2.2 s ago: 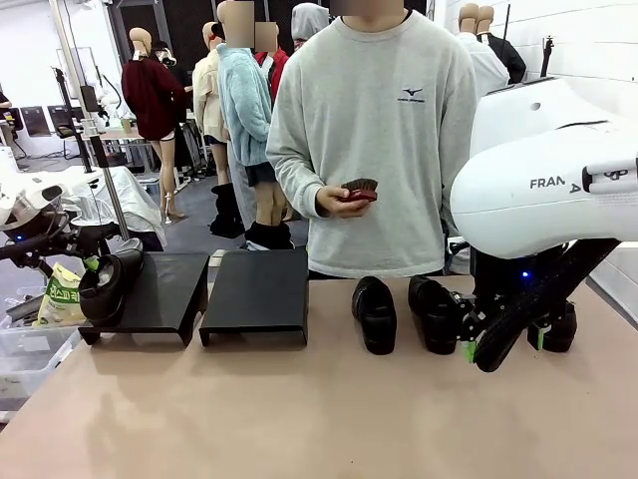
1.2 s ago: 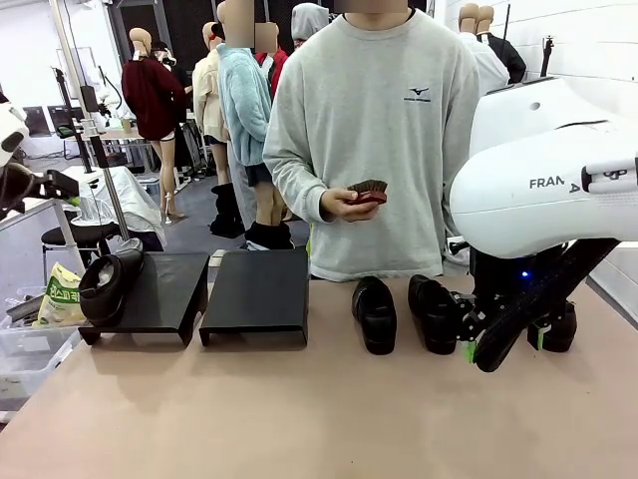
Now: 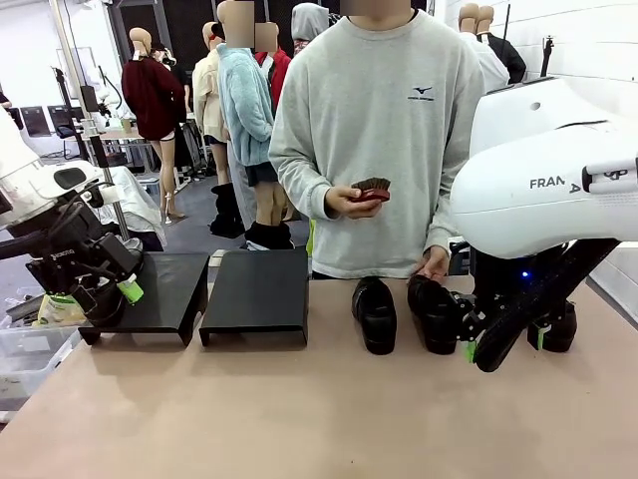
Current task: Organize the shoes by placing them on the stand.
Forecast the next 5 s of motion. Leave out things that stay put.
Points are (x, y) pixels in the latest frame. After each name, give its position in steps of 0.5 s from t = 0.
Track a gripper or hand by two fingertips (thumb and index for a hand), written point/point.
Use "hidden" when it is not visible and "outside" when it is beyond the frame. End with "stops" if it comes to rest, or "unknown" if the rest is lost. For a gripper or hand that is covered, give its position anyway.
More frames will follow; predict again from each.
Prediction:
black leather loafer: (434, 313) (434, 311) (434, 308) (433, 299) (422, 269) (416, 235) (410, 200) (407, 187) (408, 189) (406, 192) (396, 192)
red wooden shoe brush: (369, 191) (368, 190) (367, 189) (367, 189) (365, 190) (360, 194) (356, 199) (354, 202) (355, 205) (353, 206) (356, 180)
hand on the left: (361, 193)/(380, 202) (359, 192)/(378, 201) (358, 190)/(377, 200) (357, 190)/(376, 200) (355, 191)/(375, 201) (350, 195)/(368, 206) (345, 199)/(362, 211) (343, 203)/(359, 215) (344, 206)/(360, 218) (342, 206)/(357, 219) (348, 177)/(359, 195)
hand on the right: (423, 273)/(413, 273) (432, 276)/(411, 274) (441, 278)/(408, 276) (446, 275)/(406, 273) (434, 245)/(404, 253) (431, 218)/(395, 229) (428, 190)/(387, 204) (427, 179)/(383, 195) (428, 181)/(383, 196) (428, 181)/(382, 198) (419, 176)/(388, 201)
robot's right gripper: (533, 347)/(472, 358) (536, 338)/(475, 346) (535, 319)/(478, 319) (534, 313)/(478, 314) (537, 305)/(481, 305) (551, 274)/(498, 270) (547, 273)/(499, 268) (541, 272)/(494, 270) (543, 284)/(500, 282) (544, 294)/(501, 292) (545, 304)/(503, 301)

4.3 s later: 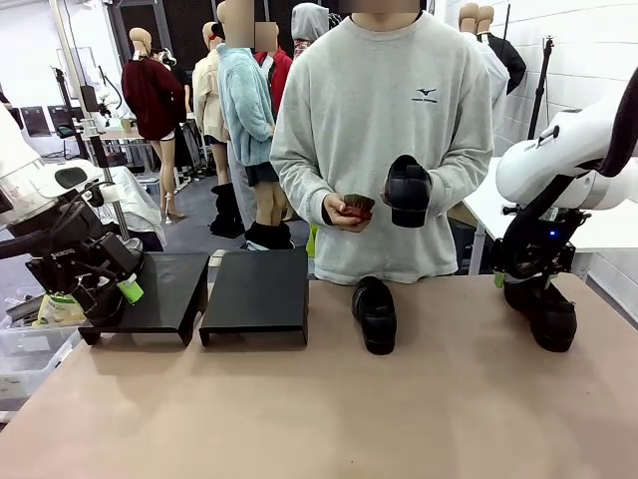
black leather lace-up shoe: (541, 310) (541, 310) (541, 310) (540, 310) (538, 307) (535, 300) (523, 305) (520, 315) (501, 341) (466, 389) (431, 410)
black leather loafer: (409, 191) (402, 194) (387, 190) (393, 186) (397, 184) (399, 184) (395, 174) (394, 166) (396, 165) (393, 163) (409, 171)
red wooden shoe brush: (356, 207) (348, 205) (368, 144) (387, 141) (398, 140) (399, 144) (395, 133) (394, 129) (390, 131) (361, 138) (380, 145)
hand on the left: (345, 208)/(361, 220) (337, 204)/(352, 218) (365, 137)/(370, 161) (381, 140)/(394, 143) (391, 143)/(409, 133) (392, 145)/(411, 136) (383, 134)/(401, 127) (381, 131)/(399, 127) (381, 131)/(398, 127) (350, 131)/(364, 135) (372, 139)/(387, 141)
hand on the right: (430, 183)/(384, 198) (425, 179)/(379, 200) (410, 172)/(401, 204) (417, 173)/(402, 200) (422, 173)/(397, 196) (422, 173)/(383, 193) (418, 167)/(379, 186) (417, 164)/(380, 181) (419, 165)/(373, 178) (416, 165)/(369, 175) outside
robot's right gripper: (542, 287)/(499, 285) (546, 299)/(504, 296) (542, 310)/(504, 308) (531, 315)/(516, 315) (527, 315)/(526, 315) (528, 301)/(526, 301) (501, 314)/(499, 314) (508, 309)/(506, 309) (488, 349)/(486, 349) (449, 392)/(447, 392) (410, 413)/(407, 414)

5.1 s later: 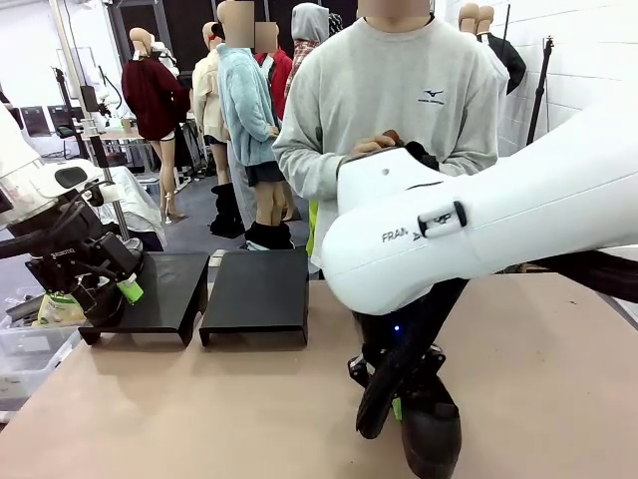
black leather lace-up shoe: (424, 413) (403, 400) (398, 405) (394, 409) stops
black leather loafer: (414, 174) (409, 168) (410, 170) (411, 172) (405, 171) (410, 170) (411, 173) hidden hidden (397, 170) (398, 175)
red wooden shoe brush: (386, 147) (358, 152) (366, 151) (375, 151) (368, 152) (390, 149) hidden hidden hidden (409, 141) (411, 135)
hand on the left: (379, 141)/(395, 143) (347, 132)/(364, 155) (361, 131)/(373, 150) (375, 130)/(382, 145) (363, 130)/(370, 154) (393, 129)/(394, 145) outside outside outside (406, 129)/(427, 139) (409, 125)/(431, 130)
robot's left gripper: (135, 300)/(92, 308) (135, 300)/(92, 308) (135, 300)/(92, 308) (135, 300)/(92, 308) (135, 300)/(92, 308) (135, 300)/(92, 308) (135, 300)/(92, 308) (135, 300)/(92, 308) (135, 300)/(92, 308) (195, 288)/(153, 298) (276, 316)/(224, 328)
robot's right gripper: (405, 415)/(402, 415) (387, 406)/(385, 407) (379, 413)/(373, 414) (394, 400)/(359, 404) (399, 387)/(343, 390) (399, 386)/(344, 389) (401, 362)/(345, 366) (489, 339)/(426, 344) (580, 346)/(518, 354) (593, 348)/(532, 353) (591, 347)/(530, 353)

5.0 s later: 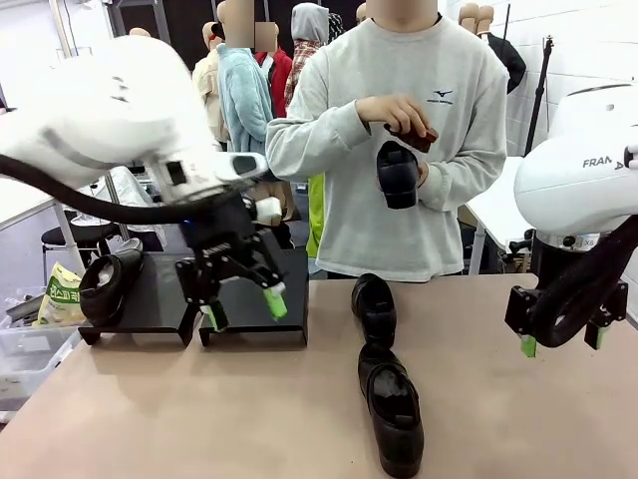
black leather lace-up shoe: (393, 410) (393, 410) (393, 410) (393, 410) (393, 410) (393, 410) (393, 410) (393, 410) (390, 410) (385, 399) (380, 388)
black leather loafer: (398, 175) (397, 181) (399, 181) (402, 179) (405, 177) (404, 171) (399, 164) (401, 131) (401, 149) stops
red wooden shoe brush: (411, 135) (406, 144) (404, 143) (403, 140) (402, 137) (376, 106) (367, 135) (387, 220) (361, 111) (363, 90) (365, 70)
hand on the left: (409, 125)/(431, 130) (405, 133)/(424, 143) (404, 133)/(421, 143) (402, 131)/(419, 139) (401, 130)/(418, 136) (367, 94)/(377, 103) (354, 121)/(364, 126) (377, 208)/(387, 206) (347, 99)/(357, 112) (350, 78)/(360, 89) (352, 57)/(362, 66)
hand on the right: (421, 166)/(380, 186) (421, 166)/(384, 190) (423, 166)/(385, 190) (425, 166)/(386, 189) (428, 167)/(387, 188) (427, 166)/(385, 183) (422, 164)/(378, 176) (424, 151)/(379, 156) (425, 158)/(380, 167) stops
robot's left gripper: (276, 316)/(224, 328) (288, 321)/(235, 329) (326, 364)/(264, 365) (337, 363)/(278, 375) (372, 375)/(315, 388) (391, 390)/(334, 400) (395, 423)/(337, 428) (387, 426)/(339, 426) (373, 427)/(353, 427) (367, 428)/(365, 428) (367, 408)/(365, 408)

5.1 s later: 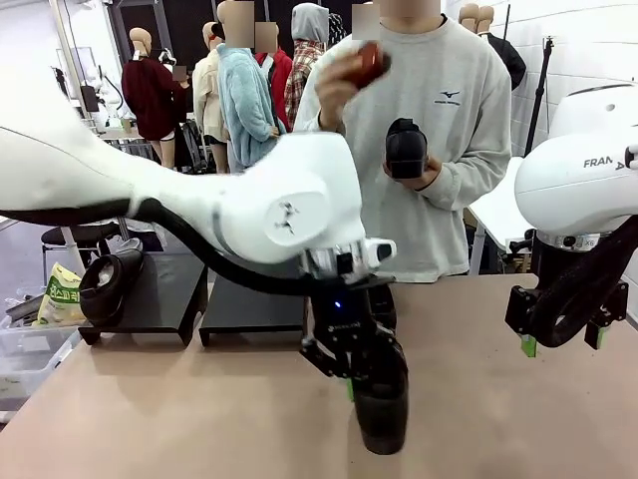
black leather lace-up shoe: (379, 386) (257, 341) (174, 305) (172, 301) (152, 276) (155, 283) (158, 271) (162, 271) stops
black leather loafer: (406, 149) (407, 141) (410, 152) (408, 153) (407, 156) (406, 153) (403, 146) (407, 155) (408, 160) (410, 165) (412, 169)
red wooden shoe brush: (366, 66) (388, 203) (396, 213) (404, 207) (404, 206) (388, 225) (364, 179) (384, 220) (370, 220) (355, 221) (348, 222)
hand on the left: (353, 53)/(363, 61) (379, 189)/(391, 203) (382, 213)/(399, 225) (393, 207)/(414, 216) (396, 207)/(410, 220) (377, 223)/(384, 239) (355, 181)/(374, 196) (373, 216)/(380, 235) (357, 217)/(372, 231) (341, 219)/(364, 228) (333, 220)/(362, 227)
hand on the right: (429, 158)/(385, 167) (430, 154)/(387, 164) (433, 160)/(387, 168) (431, 162)/(386, 169) (429, 163)/(385, 171) (429, 162)/(385, 171) (426, 157)/(387, 173) (430, 162)/(386, 173) (431, 165)/(387, 175) (433, 168)/(389, 178) (435, 170)/(391, 181)
robot's left gripper: (358, 398)/(355, 398) (221, 349)/(219, 349) (151, 316)/(149, 316) (144, 318)/(142, 318) (118, 297)/(116, 297) (128, 302)/(126, 302) (134, 289)/(132, 289) (141, 292)/(139, 292) stops

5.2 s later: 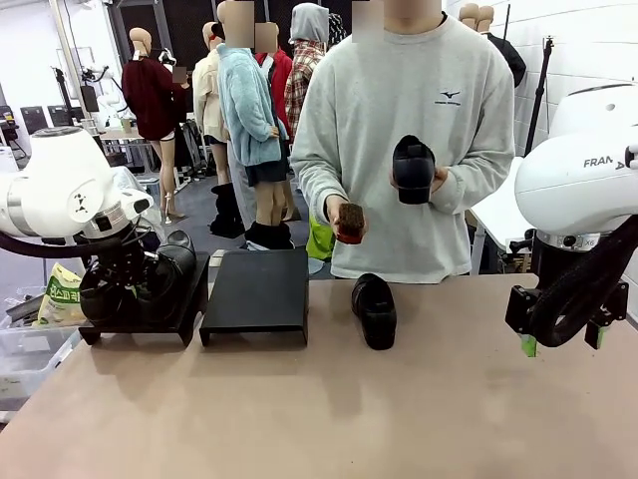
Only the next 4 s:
black leather loafer: (414, 170) (417, 175) (430, 234) (430, 292) (427, 305) stops
red wooden shoe brush: (350, 223) (352, 223) (352, 224) (354, 222) (356, 222) (357, 222) (359, 222) (361, 215) (363, 205)
hand on the left: (335, 221)/(364, 228) (337, 222)/(365, 228) (337, 222)/(364, 230) (339, 219)/(365, 229) (342, 219)/(367, 229) (344, 219)/(367, 229) (346, 219)/(368, 229) (349, 213)/(369, 224) (352, 205)/(370, 217)
hand on the right: (437, 171)/(392, 182) (441, 172)/(393, 185) (442, 208)/(406, 231) (446, 268)/(406, 274) (443, 284)/(411, 278) (438, 277)/(425, 282) (434, 269)/(439, 285) outside outside
robot's left gripper: (143, 296)/(141, 296) (149, 290)/(136, 292) (154, 273)/(120, 275) (155, 260)/(111, 264) (156, 261)/(111, 265) (156, 261)/(111, 265) (156, 261)/(111, 265) (167, 245)/(122, 247) (212, 280)/(162, 288)

